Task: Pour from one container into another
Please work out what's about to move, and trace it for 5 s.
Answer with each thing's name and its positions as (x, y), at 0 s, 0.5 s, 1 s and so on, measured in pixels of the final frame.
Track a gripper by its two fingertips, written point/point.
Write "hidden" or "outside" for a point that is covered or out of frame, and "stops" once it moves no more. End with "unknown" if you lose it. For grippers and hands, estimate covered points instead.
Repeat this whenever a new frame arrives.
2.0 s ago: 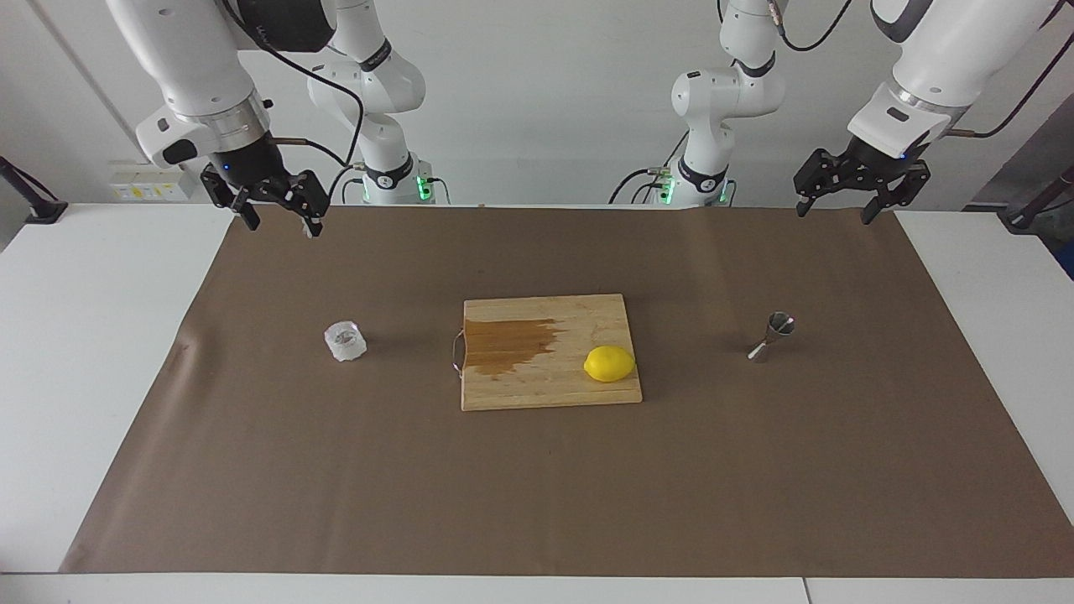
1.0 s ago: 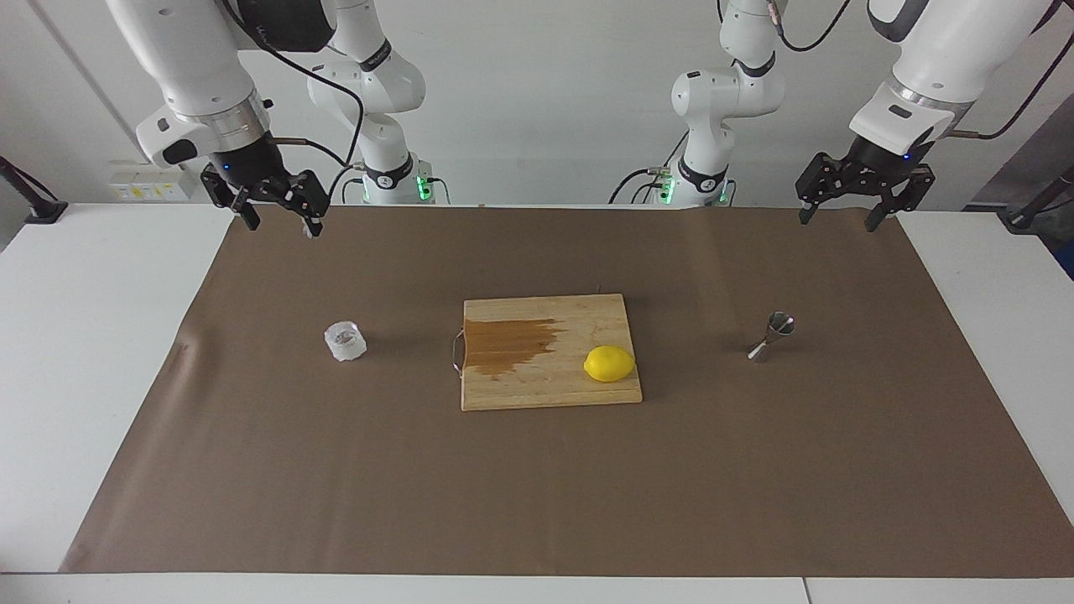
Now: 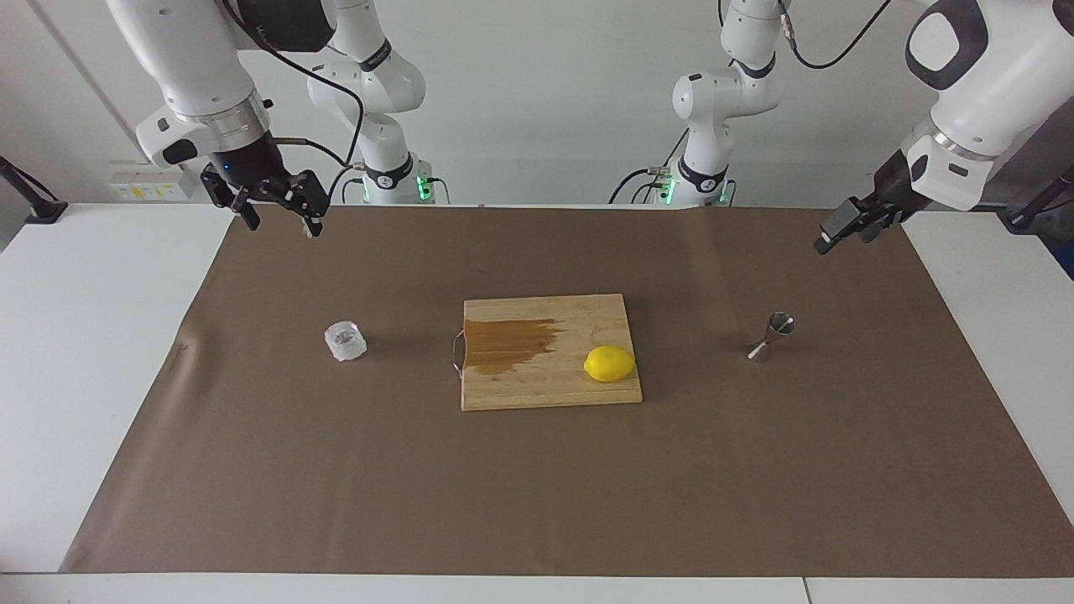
metal jigger: (770, 337) (770, 337) (770, 337) (770, 337) (770, 337) (770, 337) (770, 337) (770, 337) (769, 337) (758, 335) (676, 326)
robot's left gripper: (824, 250)/(864, 238) (829, 321)/(824, 289) (817, 323)/(785, 289) (818, 335)/(779, 303) (804, 346)/(765, 314) (801, 349)/(761, 318) (804, 349)/(766, 319) (794, 346)/(773, 329) (794, 346)/(772, 329) (781, 341)/(759, 322) (696, 328)/(679, 307)

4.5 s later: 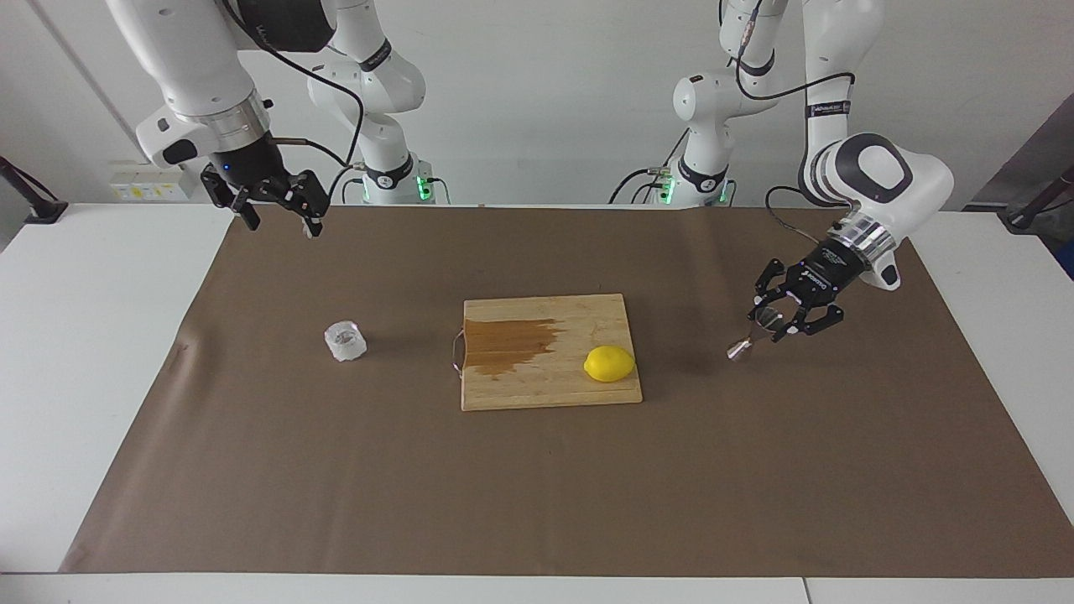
metal jigger: (754, 334) (670, 326) (585, 315) (523, 312) (503, 319) stops
robot's left gripper: (775, 339)/(753, 320) (688, 326)/(672, 306) (586, 323)/(569, 304) (521, 309)/(506, 291) (506, 333)/(492, 315) (505, 333)/(491, 315) (505, 333)/(491, 315) (505, 334)/(491, 316) (515, 334)/(489, 303) (516, 307)/(486, 277) (551, 333)/(527, 303)
robot's right gripper: (258, 225)/(316, 231) (258, 225)/(316, 231) (258, 225)/(316, 231) (258, 225)/(316, 231) (258, 225)/(316, 231) (257, 225)/(316, 231) (253, 235)/(314, 233) (248, 254)/(307, 232) (263, 280)/(303, 243) (299, 310)/(320, 269) (318, 340)/(327, 301)

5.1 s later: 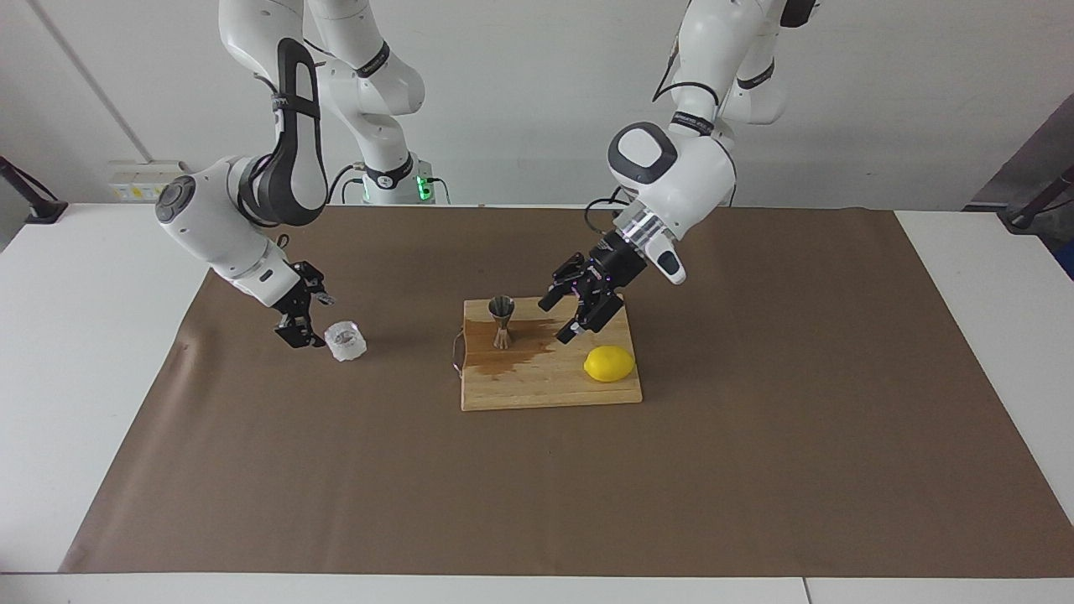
small clear cup: (346, 341) (346, 341) (346, 341) (353, 338) (381, 333) (432, 322) (468, 314) (470, 307) (468, 301) stops
robot's left gripper: (561, 338)/(542, 309) (579, 340)/(597, 319) (644, 345)/(676, 326) (724, 355)/(765, 344) (800, 348)/(846, 343) (847, 312)/(898, 312) (834, 242)/(893, 246) (812, 231)/(871, 236) (811, 231)/(871, 235) (814, 214)/(875, 218) (809, 217)/(868, 221)
robot's right gripper: (321, 343)/(329, 304) (335, 359)/(342, 322) (342, 360)/(348, 328) (343, 357)/(348, 339) (379, 350)/(385, 330) (423, 342)/(429, 321) (463, 329)/(466, 309) (461, 324)/(459, 306) (464, 315)/(459, 298) stops

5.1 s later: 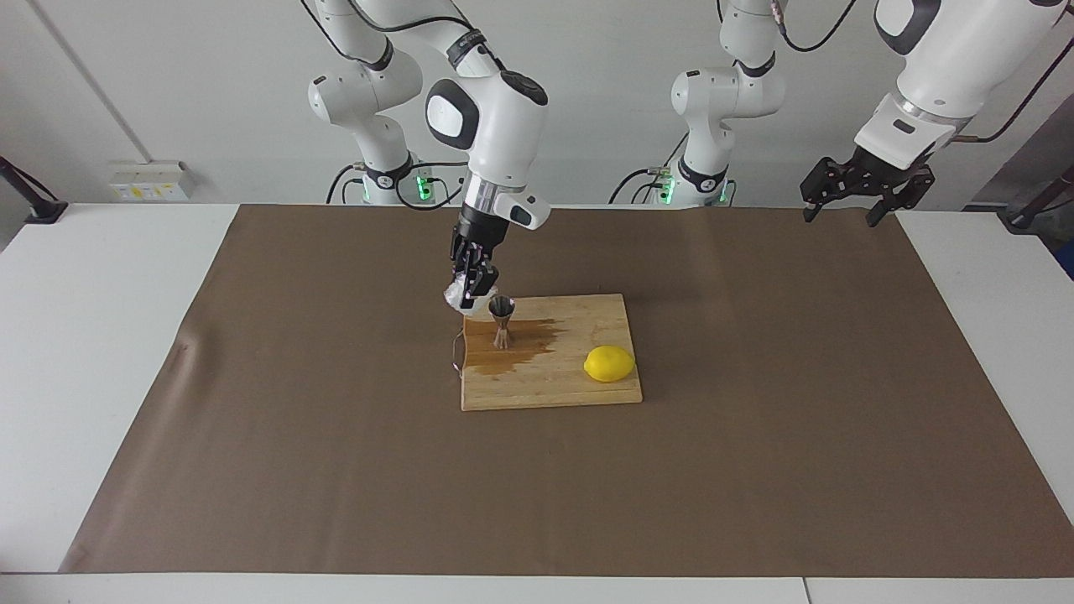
small clear cup: (468, 295) (467, 295) (474, 295) (475, 298) (476, 300) (477, 300) (481, 300) (481, 300) (458, 303) (417, 307) (380, 316)
robot's right gripper: (466, 306)/(457, 290) (465, 306)/(457, 290) (473, 305)/(464, 290) (471, 308)/(463, 292) (471, 311)/(464, 295) (473, 312)/(465, 296) (475, 311)/(468, 295) (480, 308)/(475, 293) (456, 316)/(455, 298) (414, 322)/(417, 301) (375, 331)/(377, 311)

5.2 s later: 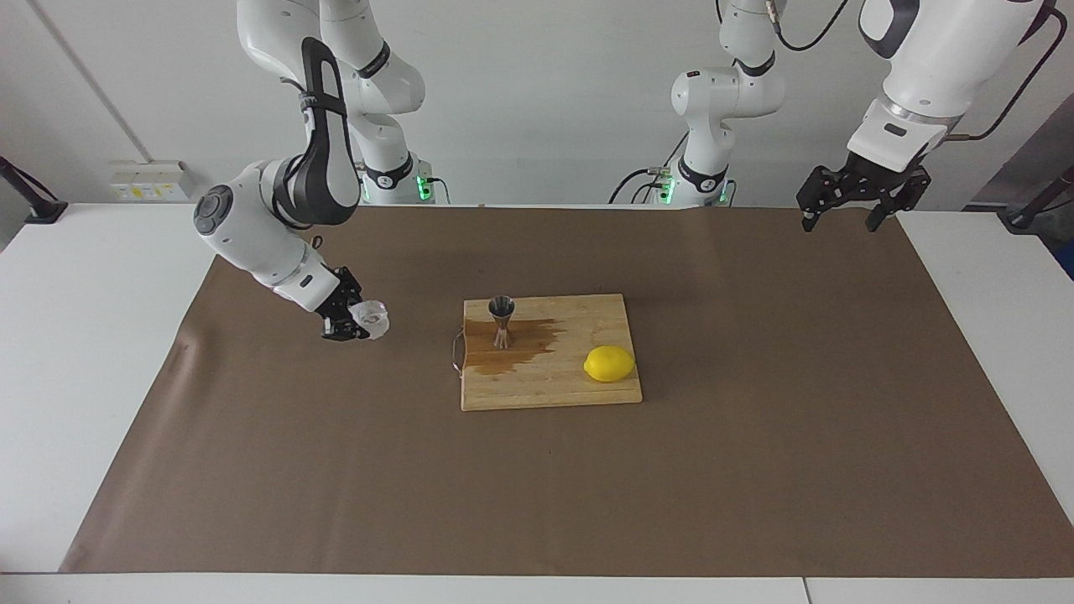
robot's right gripper: (366, 335)/(368, 315) (352, 345)/(354, 326) (348, 351)/(350, 315) (339, 339)/(348, 299) (298, 329)/(332, 288) (291, 287)/(347, 255) (294, 245)/(359, 235) (285, 242)/(349, 237) (274, 237)/(338, 233) (273, 225)/(335, 224) (267, 217)/(328, 218)

